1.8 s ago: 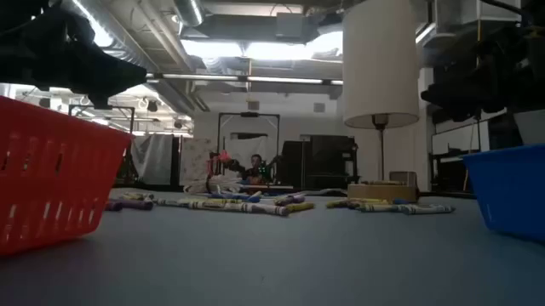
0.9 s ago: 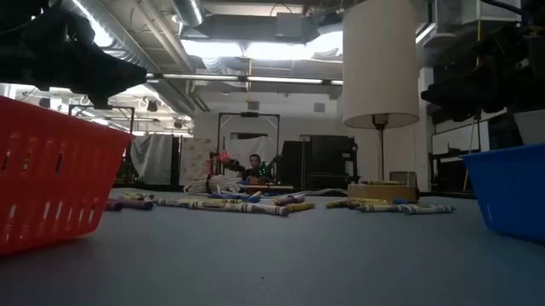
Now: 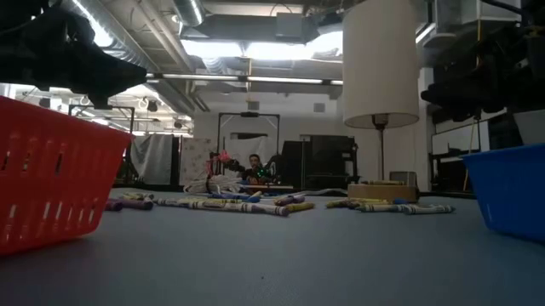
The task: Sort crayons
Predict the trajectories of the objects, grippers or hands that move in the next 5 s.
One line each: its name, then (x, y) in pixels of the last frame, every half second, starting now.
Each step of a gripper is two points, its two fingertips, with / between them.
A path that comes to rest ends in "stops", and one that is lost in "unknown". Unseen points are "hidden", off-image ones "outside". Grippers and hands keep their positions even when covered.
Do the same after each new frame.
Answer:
robot's right gripper: (429, 89)/(422, 95) (428, 68)/(421, 76) (420, 45)/(416, 54) (388, 112)/(389, 112) (397, 152)/(400, 147) (403, 171)/(407, 167) (400, 175)/(405, 172) (396, 172)/(400, 170) (405, 183)/(410, 181) (410, 178)/(415, 179) (401, 159)/(405, 160)

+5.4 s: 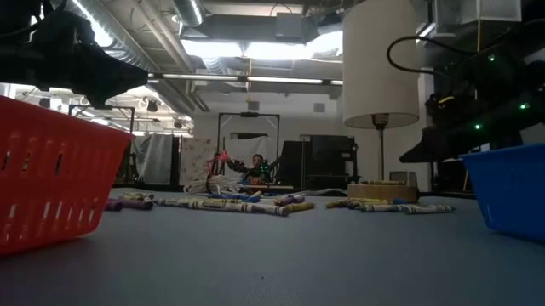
robot's left gripper: (149, 81)/(148, 75) (149, 81)/(148, 75) (149, 81)/(149, 76) (149, 81)/(149, 76) (149, 81)/(149, 76) (149, 81)/(149, 76) (149, 81)/(149, 76) (149, 81)/(149, 75) (161, 64)/(161, 57) (206, 63)/(208, 57) (284, 75)/(288, 70)
robot's right gripper: (400, 158)/(404, 157) (401, 163)/(404, 160) (395, 177)/(398, 174) (390, 178)/(393, 176) (387, 178)/(390, 177) (387, 178)/(389, 177) (386, 178)/(387, 177) (388, 181)/(390, 181) stops

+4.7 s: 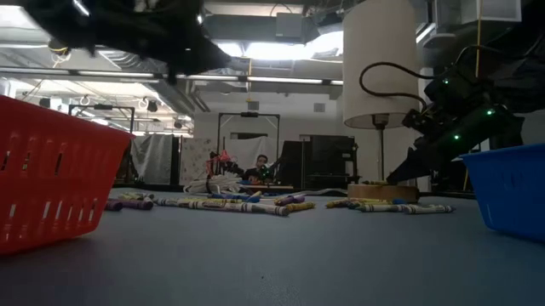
yellow crayon: (383, 183) (383, 183) (383, 183) (383, 183) (383, 183) (383, 183) (383, 183) (383, 183) (383, 183) (391, 179) (433, 149)
robot's left gripper: (235, 65)/(238, 59) (312, 88)/(316, 83) (355, 124)/(361, 120) (363, 151)/(369, 148) (362, 163)/(368, 162) (371, 182)/(378, 181) (370, 184)/(376, 183) (372, 183)/(373, 183) (373, 183)/(373, 183) (377, 182)/(378, 182) (414, 148)/(414, 148)
robot's right gripper: (389, 182)/(391, 182) (389, 182)/(391, 182) (389, 183)/(391, 182) (388, 181)/(390, 180) (387, 179)/(389, 179) (387, 179)/(389, 179) (387, 179)/(389, 179) (387, 179)/(389, 179) (386, 174)/(388, 174) (391, 157)/(392, 159) (397, 141)/(398, 143)

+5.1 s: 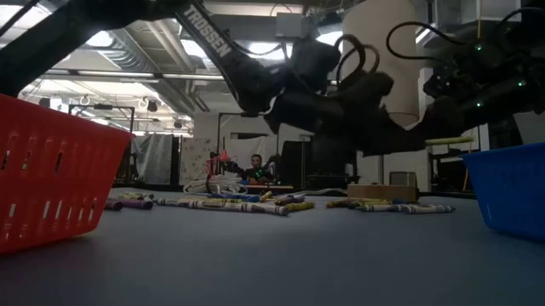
yellow crayon: (444, 141) (504, 119) (535, 102) hidden hidden hidden hidden hidden hidden hidden hidden
robot's left gripper: (424, 144)/(425, 143) (464, 126)/(464, 125) (503, 106)/(504, 105) (530, 100)/(531, 100) (522, 107)/(537, 96) (424, 58)/(429, 48) (297, 43)/(297, 35) (214, 68)/(212, 60) (210, 72)/(207, 64) stops
robot's right gripper: (397, 140)/(398, 141) (397, 139)/(398, 141) (400, 145)/(401, 147) (400, 145)/(401, 147) (400, 145)/(401, 147) (399, 137)/(398, 142) (390, 107)/(387, 112) (403, 74)/(395, 82) (433, 117)/(421, 123) (440, 183)/(427, 183) (450, 211)/(437, 209)

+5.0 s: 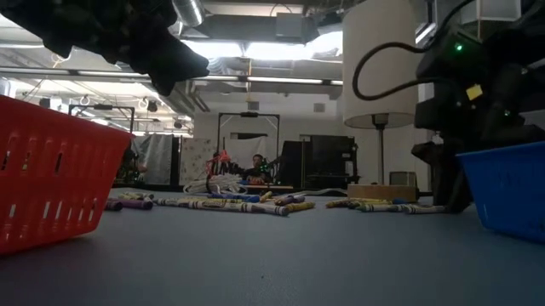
crayon with pale wrapper: (429, 209) (430, 209) (434, 178) (440, 102) (445, 56) hidden hidden hidden hidden hidden hidden
robot's left gripper: (210, 72)/(207, 64) (210, 72)/(207, 64) (210, 72)/(207, 64) (210, 72)/(207, 64) (210, 72)/(207, 64) (210, 72)/(207, 64) (210, 72)/(207, 64) (208, 80)/(203, 69) (178, 139)/(177, 136) (143, 166)/(139, 166) (132, 189)/(125, 191)
robot's right gripper: (450, 211)/(437, 209) (448, 215)/(443, 214) (440, 198)/(438, 198) (478, 117)/(476, 118) outside outside outside outside outside outside outside

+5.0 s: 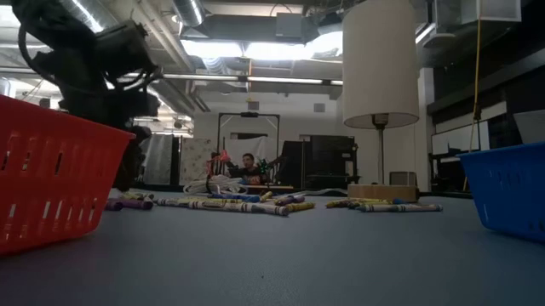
yellow crayon: (132, 197) (130, 199) (128, 199) (140, 182) (208, 99) (299, 32) (451, 34) (519, 58) hidden hidden hidden
robot's left gripper: (132, 189)/(125, 191) (123, 203)/(114, 205) (118, 205)/(113, 206) (118, 202)/(117, 202) (194, 129)/(194, 129) (286, 22)/(286, 20) (462, 22)/(464, 19) (538, 38)/(543, 31) (500, 52)/(512, 30) (395, 36)/(396, 21) (281, 84)/(282, 76)
robot's right gripper: outside outside outside outside outside outside (531, 32)/(520, 42) (515, 34)/(507, 41) (483, 54)/(478, 56) (455, 95)/(447, 93) (427, 144)/(417, 144)

